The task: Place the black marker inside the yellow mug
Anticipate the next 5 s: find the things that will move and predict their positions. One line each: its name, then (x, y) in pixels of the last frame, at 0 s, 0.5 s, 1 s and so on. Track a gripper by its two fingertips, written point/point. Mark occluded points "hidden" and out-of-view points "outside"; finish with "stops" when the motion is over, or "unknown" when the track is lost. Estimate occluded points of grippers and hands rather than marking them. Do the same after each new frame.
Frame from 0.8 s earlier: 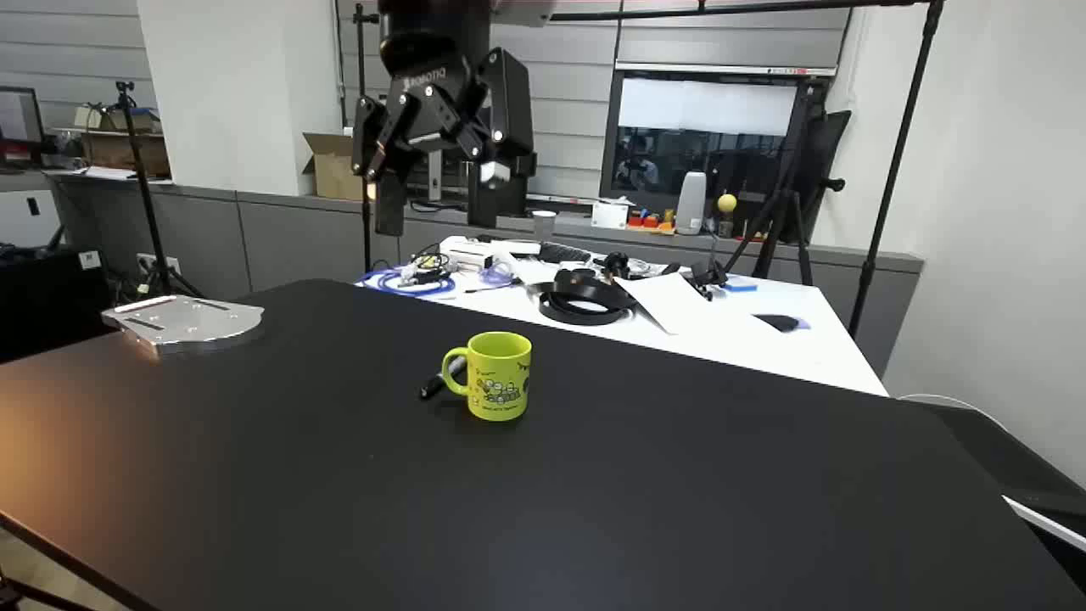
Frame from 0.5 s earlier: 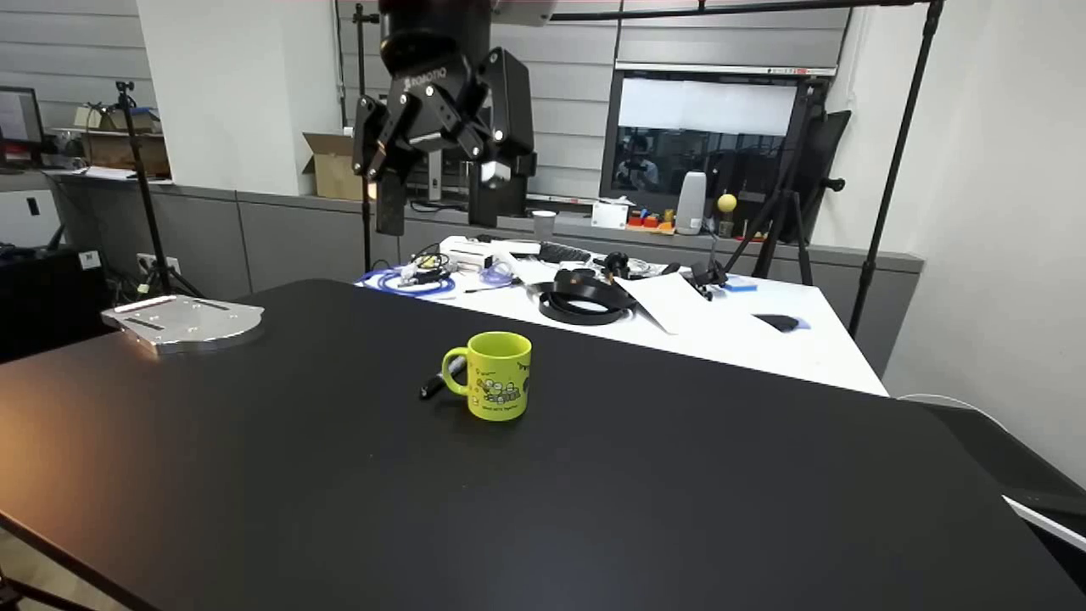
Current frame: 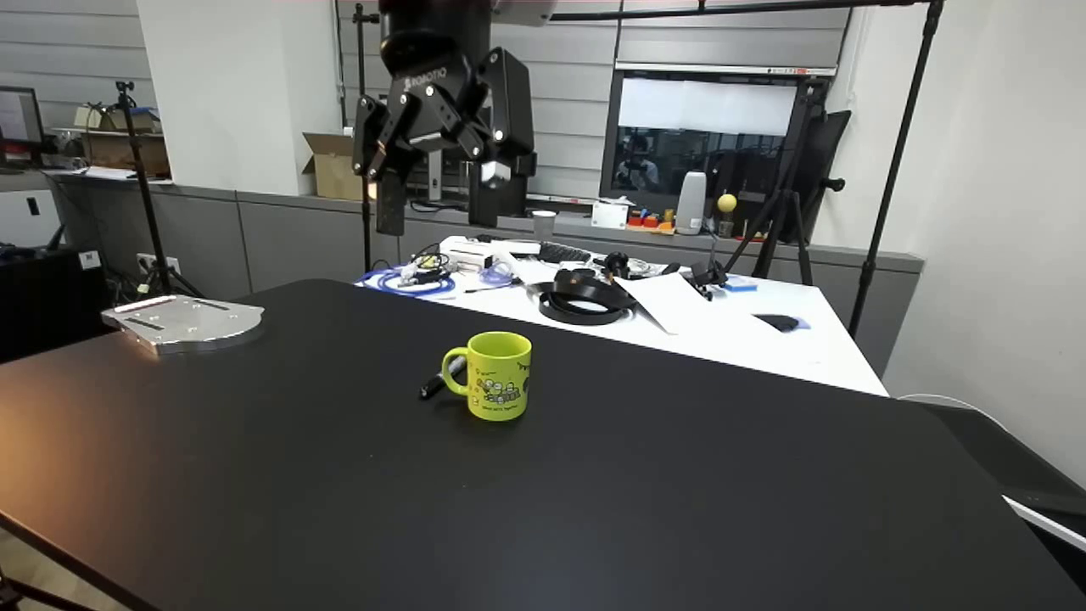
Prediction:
gripper: (482, 224)/(396, 232) (491, 245)/(412, 247) (493, 260)/(430, 257) (486, 269)/(424, 265) (453, 294)/(392, 291) (462, 303)/(403, 302) (481, 323)/(425, 323) (474, 332)/(420, 334) (471, 348)/(419, 345) (468, 358)/(418, 351) (469, 365)/(418, 357)

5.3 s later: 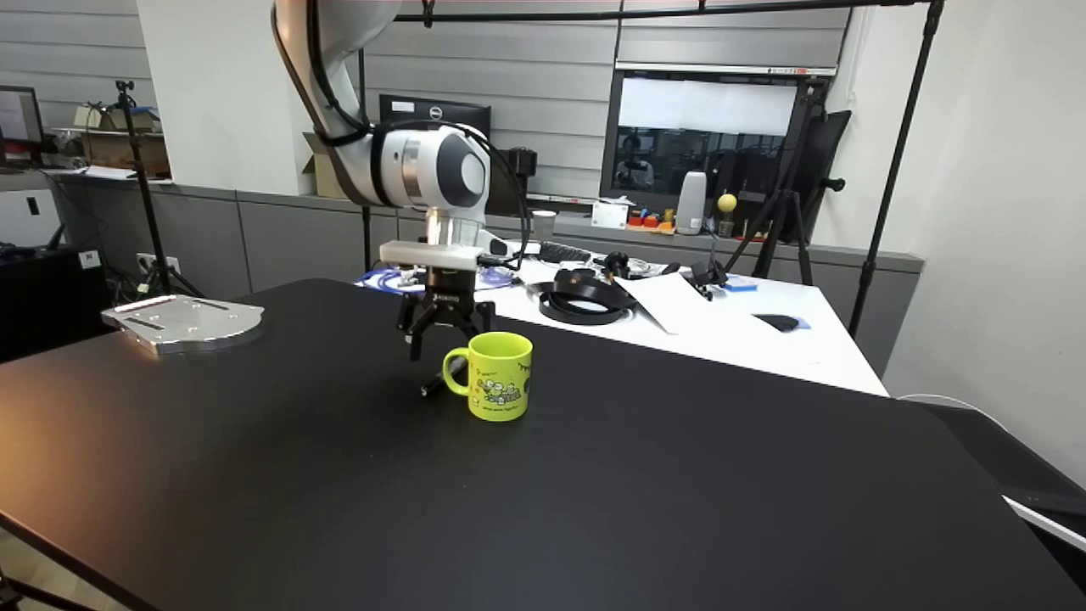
black marker: (445, 377) (445, 377) (445, 377) (437, 348) (429, 320) (428, 290) (445, 282) (464, 301) (469, 311) (467, 314) (483, 324)
gripper: (469, 370)/(418, 362) (471, 377)/(420, 369) (459, 382)/(433, 377) (453, 378)/(441, 376) (432, 346)/(420, 345) (439, 294)/(427, 292) (446, 289)/(434, 284) (476, 312)/(465, 307) (472, 327)/(462, 321) (470, 326)/(460, 320) (488, 337)/(479, 330)

